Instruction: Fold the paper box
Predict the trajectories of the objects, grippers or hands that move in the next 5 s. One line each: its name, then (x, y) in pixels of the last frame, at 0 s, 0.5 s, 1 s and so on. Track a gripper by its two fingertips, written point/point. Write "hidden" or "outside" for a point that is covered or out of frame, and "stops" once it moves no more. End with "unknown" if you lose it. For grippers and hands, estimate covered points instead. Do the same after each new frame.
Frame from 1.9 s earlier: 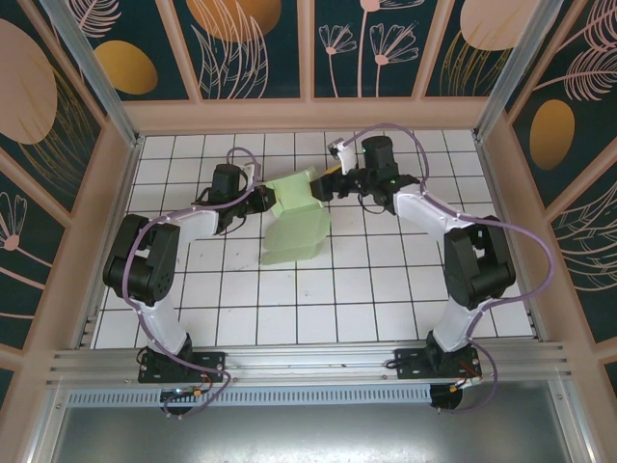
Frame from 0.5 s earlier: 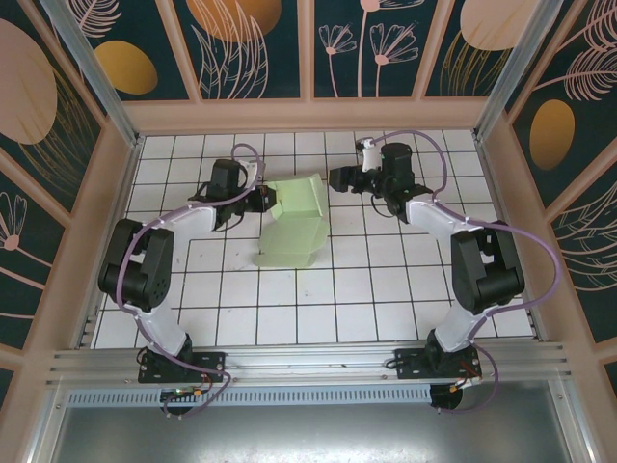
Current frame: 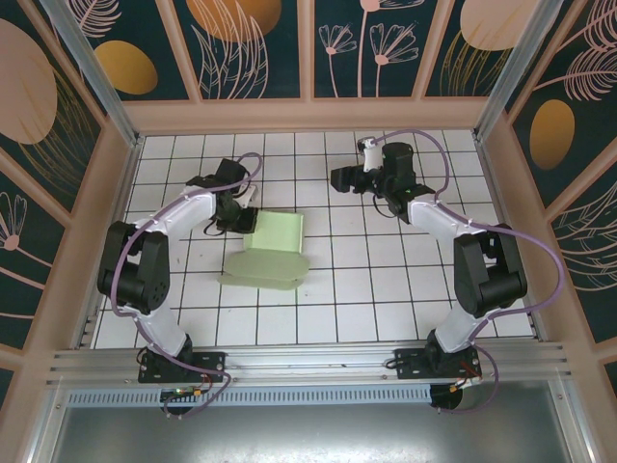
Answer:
light green paper box: (268, 251) (264, 263) (258, 262) (268, 251) (267, 252) (263, 256) (258, 259) (261, 254) (267, 244) (268, 240) (265, 238)
robot's left gripper: (249, 229)/(250, 229) (245, 225)/(261, 229) (246, 229)/(257, 232) (253, 225)/(254, 225) (245, 241)/(246, 242) (243, 246)/(244, 246) (244, 245)/(246, 245) (244, 244)/(246, 245) (247, 229)/(256, 233) (247, 232)/(249, 233) (245, 229)/(245, 229)
robot's right gripper: (332, 173)/(352, 169) (331, 174)/(352, 168) (312, 178)/(333, 168) (312, 178)/(332, 168) (313, 176)/(333, 167) (313, 178)/(332, 169) (285, 225)/(296, 208) (282, 227)/(288, 215) (284, 226)/(290, 216) (284, 225)/(290, 216) (288, 219)/(296, 209)

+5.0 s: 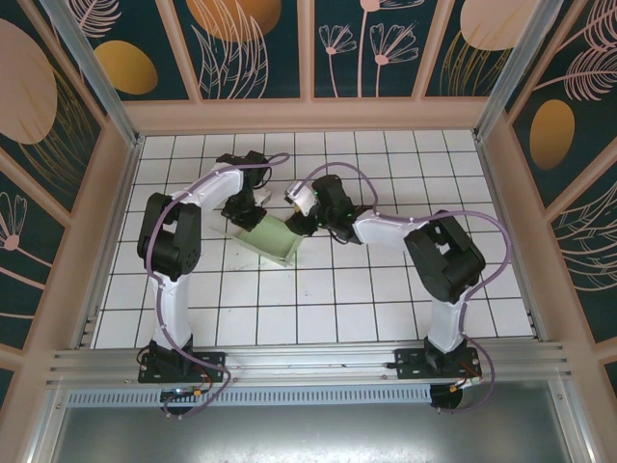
light green paper box: (265, 238) (263, 234) (266, 229) (267, 229) (275, 223) (302, 212) (306, 209) (291, 197) (290, 191) stops
robot's left gripper: (245, 229)/(245, 229) (242, 223)/(243, 223) (242, 199)/(258, 207) (191, 172)/(227, 174) (177, 182)/(214, 181) (187, 175)/(223, 174) (197, 179)/(232, 176) (185, 194)/(219, 184) (219, 213)/(243, 200) (261, 216)/(274, 208) (265, 220)/(270, 217)
robot's right gripper: (288, 220)/(296, 209) (303, 207)/(312, 198) (303, 207)/(315, 196) (282, 207)/(296, 195) (278, 208)/(293, 201) (331, 218)/(349, 217) (351, 224)/(366, 225) (294, 240)/(308, 236) (306, 224)/(322, 218) (323, 216)/(338, 213) (323, 215)/(338, 213)

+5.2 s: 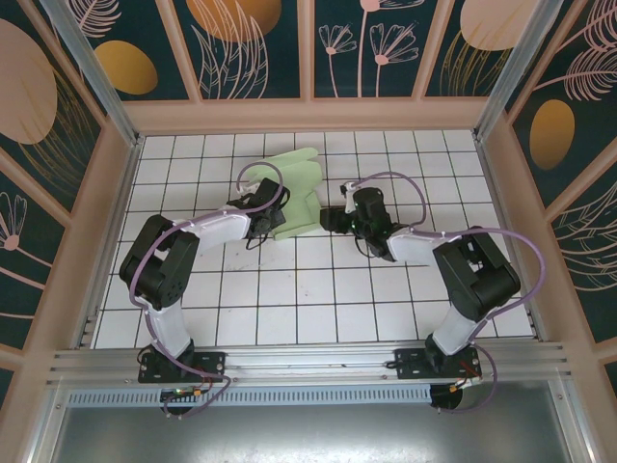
robot's right gripper: (323, 213)/(339, 211) (323, 202)/(333, 201) (321, 203)/(325, 203) (323, 202)/(332, 202) (323, 201)/(332, 202) (320, 201)/(327, 202) (320, 209)/(323, 209) (315, 206)/(319, 206) (316, 210)/(320, 209) (317, 208)/(324, 206) (315, 208)/(328, 204)

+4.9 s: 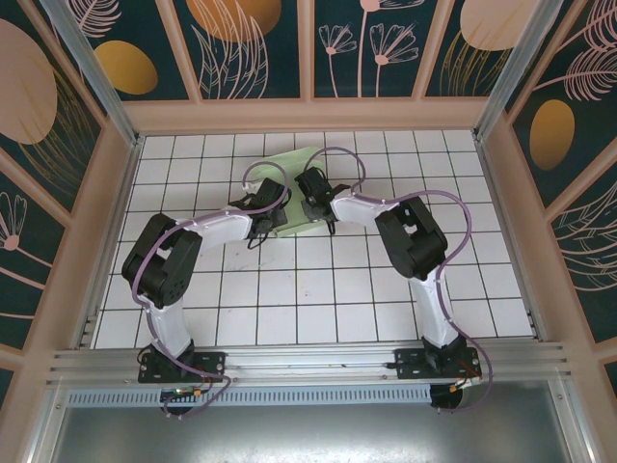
robot's right gripper: (318, 208)/(323, 206) (306, 202)/(324, 197) (312, 199)/(320, 197) (316, 203)/(320, 202) (319, 204)/(320, 204) (318, 204)/(319, 203) (305, 199)/(321, 194) (316, 202)/(332, 200) (318, 210)/(324, 210) stops

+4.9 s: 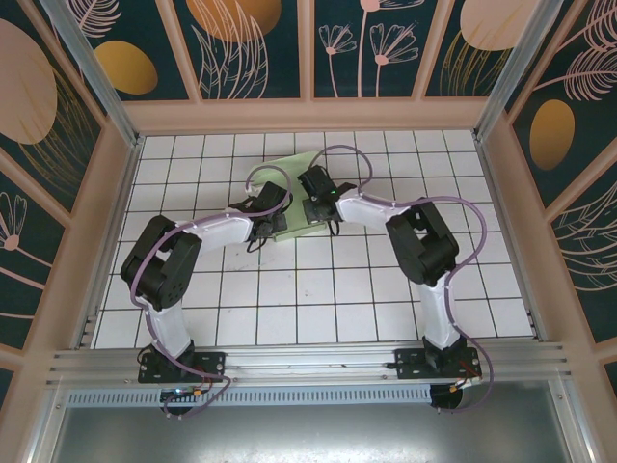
light green paper box: (292, 193) (291, 191) (302, 186) (306, 183) stops
robot's left gripper: (270, 221)/(272, 221) (270, 220)/(272, 219) (263, 217)/(271, 214) (246, 222)/(258, 217) (239, 220)/(254, 214) (230, 218)/(262, 208) (239, 172)/(270, 171) (249, 136)/(272, 150) (265, 158)/(273, 168) (272, 162)/(275, 168) (275, 166)/(277, 170)
robot's right gripper: (319, 210)/(320, 210) (319, 206)/(320, 206) (329, 203)/(330, 203) (330, 200)/(331, 200) (327, 208)/(338, 205) (321, 203)/(343, 198) (339, 183)/(360, 181) (340, 166)/(360, 162) (344, 167)/(365, 161) (348, 171)/(370, 166) (353, 174)/(375, 170)

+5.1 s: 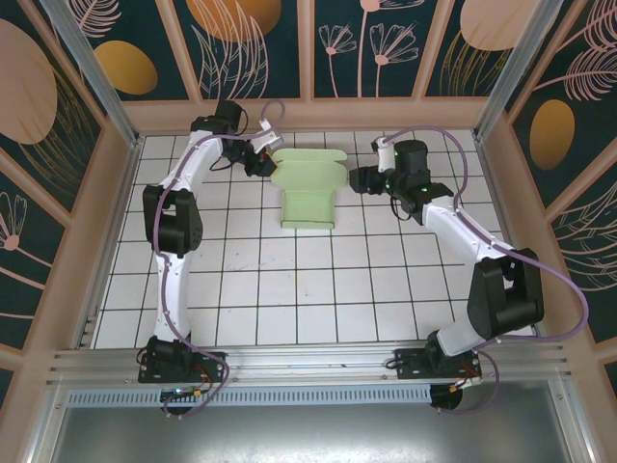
light green paper box: (308, 186) (311, 187) (311, 186) (315, 194) (315, 199) (312, 201) (312, 200) (311, 199) stops
robot's left gripper: (275, 166)/(277, 170) (277, 164)/(279, 168) (280, 165)/(282, 168) (283, 168)/(283, 168) (279, 187)/(279, 187) (277, 184)/(277, 184) (277, 185)/(277, 185) (277, 185)/(277, 185) (276, 181)/(277, 183) (274, 177)/(278, 185) (268, 169)/(276, 187)
robot's right gripper: (353, 174)/(376, 169) (355, 174)/(377, 169) (355, 175)/(377, 170) (355, 177)/(378, 172) (355, 171)/(373, 161) (348, 187)/(357, 170) (344, 183)/(346, 177) (344, 185)/(344, 185) stops

